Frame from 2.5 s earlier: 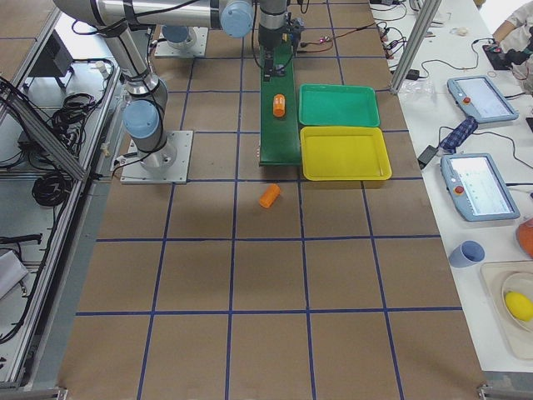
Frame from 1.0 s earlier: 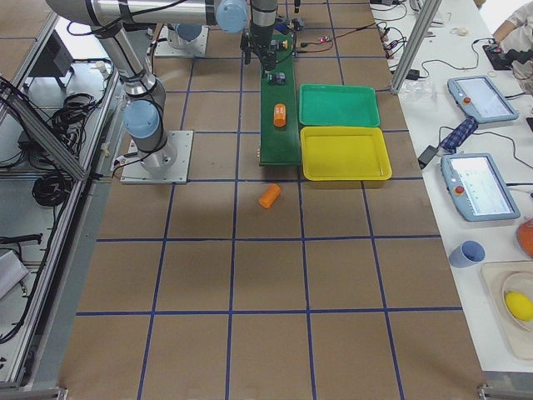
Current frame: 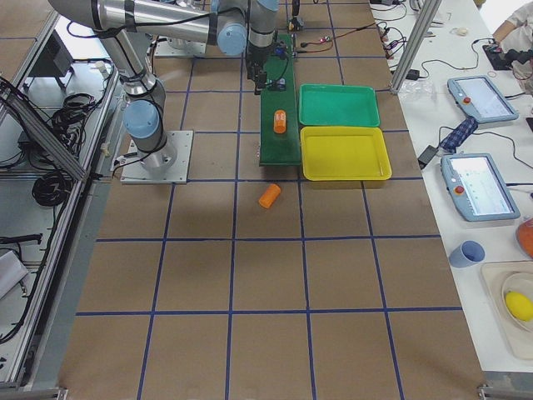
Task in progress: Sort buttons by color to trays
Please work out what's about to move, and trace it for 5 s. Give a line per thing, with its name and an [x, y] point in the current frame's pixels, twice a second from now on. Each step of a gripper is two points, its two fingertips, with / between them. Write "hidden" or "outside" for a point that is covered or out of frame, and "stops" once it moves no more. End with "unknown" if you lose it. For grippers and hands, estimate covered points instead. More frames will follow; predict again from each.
orange cylinder with white print: [280, 122] [280, 125] [280, 128] [280, 132] [280, 135] [281, 138] [281, 142] [281, 146] [281, 150] [281, 153] [282, 160]
green push button: [277, 84] [277, 87] [278, 90] [278, 93] [278, 96] [278, 99] [278, 102] [279, 105] [280, 107] [281, 107] [299, 97]
yellow push button: [280, 49] [280, 52] [281, 54] [281, 56] [281, 59] [281, 61] [281, 64] [281, 66] [281, 69] [281, 72] hidden
robot's left gripper: [293, 19]/[294, 24] [293, 22]/[294, 27] [293, 23]/[293, 27] [294, 21]/[294, 24] [295, 11]/[295, 15] [286, 23]/[286, 27] [277, 31]/[277, 35] [278, 34]/[278, 38] [279, 29]/[278, 37] [292, 9]/[293, 17] [298, 10]/[300, 17]
robot's right gripper: [250, 80]/[257, 94] [253, 84]/[259, 98] [254, 84]/[260, 99] [255, 82]/[259, 99] [255, 86]/[257, 102] [257, 86]/[258, 103] [260, 93]/[262, 109] [260, 96]/[262, 111] [265, 102]/[268, 115] [270, 107]/[272, 114] [288, 97]/[289, 103]

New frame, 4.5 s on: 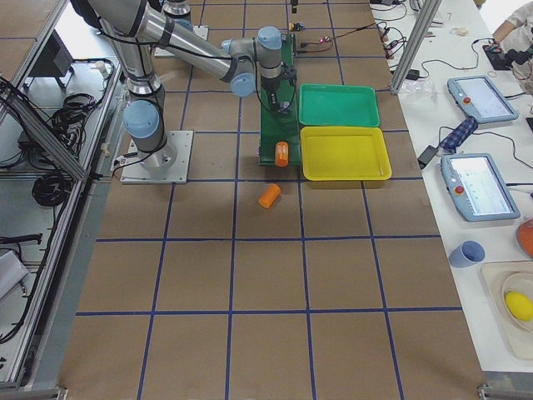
orange cylinder with white print: [281, 153] [282, 160] [285, 171] [289, 183] [291, 193] [287, 193] [283, 193] stops
green push button: [281, 107] [300, 97] [306, 102] [310, 109] [314, 115] stops
yellow push button: [281, 72] hidden hidden hidden [281, 84] [282, 87] [283, 90] [284, 94] [285, 97] [300, 109] [320, 124]
robot's left gripper: [292, 9]/[294, 17] [298, 10]/[301, 18] [300, 18]/[302, 27] [299, 23]/[301, 32] [299, 27]/[300, 32] [301, 21]/[301, 25] [297, 15]/[297, 18] [287, 22]/[287, 26] [283, 30]/[283, 33] [284, 32]/[284, 35] [287, 21]/[287, 29]
robot's right gripper: [271, 107]/[272, 113] [289, 97]/[291, 103] [314, 97]/[317, 105] [314, 93]/[320, 108] [302, 94]/[307, 110] [275, 96]/[278, 113] [269, 92]/[272, 108] [272, 86]/[273, 102] [273, 95]/[274, 106] [281, 100]/[282, 107] [312, 116]/[314, 124]

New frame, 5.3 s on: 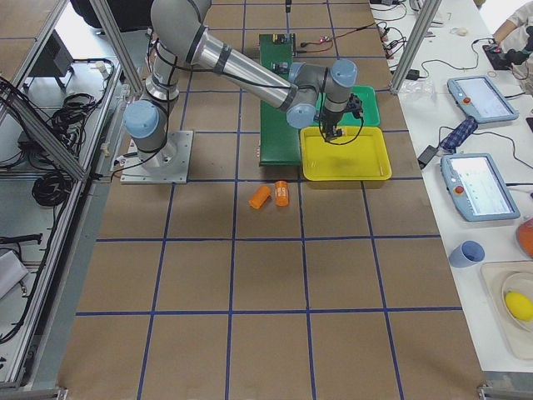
yellow push button: [334, 133] [332, 143] [330, 152] stops
green push button: [280, 68] hidden hidden hidden hidden hidden hidden hidden hidden [282, 97] [294, 92]
robot's left gripper: [288, 5]/[288, 14] outside outside outside outside outside outside stops
robot's right gripper: [325, 133]/[327, 141] [318, 127]/[324, 145] [299, 105]/[304, 124] [285, 103]/[290, 121] [283, 107]/[287, 124] [280, 111]/[284, 128] [279, 112]/[283, 129] [278, 106]/[281, 123] [276, 95]/[278, 111] [276, 88]/[278, 104] [277, 94]/[278, 107]

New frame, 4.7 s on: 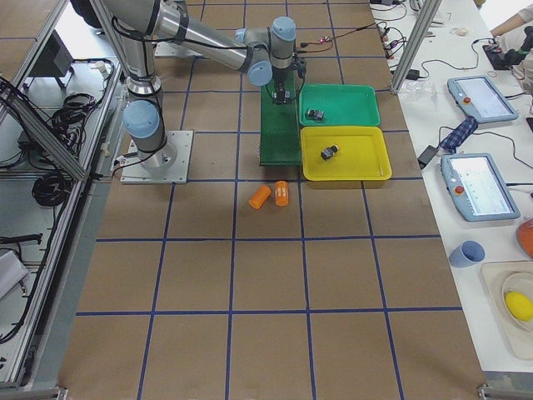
green push button: [282, 97] [299, 91] [315, 85] [327, 90] [335, 102] stops
yellow push button: hidden hidden [281, 71] [282, 72] [282, 75] [283, 78] [283, 81] [283, 85] [283, 87] [283, 90] [285, 93]
robot's right gripper: [276, 89]/[279, 104] [277, 96]/[279, 106] [295, 90]/[296, 96] [331, 80]/[333, 86] [332, 77]/[336, 90] [315, 85]/[319, 101] [290, 93]/[293, 109] [283, 78]/[285, 94] [281, 76]/[283, 91] [282, 83]/[284, 99] [284, 93]/[286, 101]

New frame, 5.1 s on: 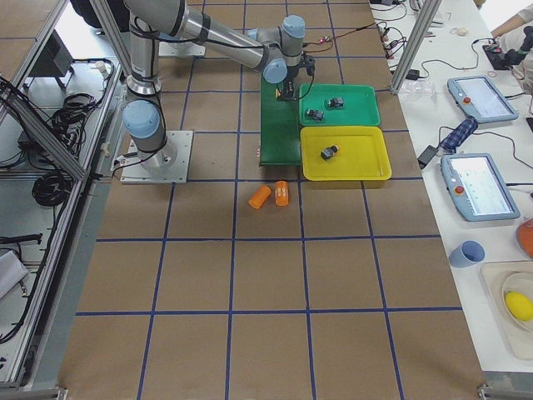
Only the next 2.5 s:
yellow push button: [285, 93] [308, 109] [330, 123] [329, 128] [329, 134] [328, 139]
robot's right gripper: [286, 94]/[287, 100] [316, 104]/[317, 111] [331, 122]/[333, 130] [328, 113]/[333, 128] [307, 74]/[312, 92] [284, 45]/[290, 62]

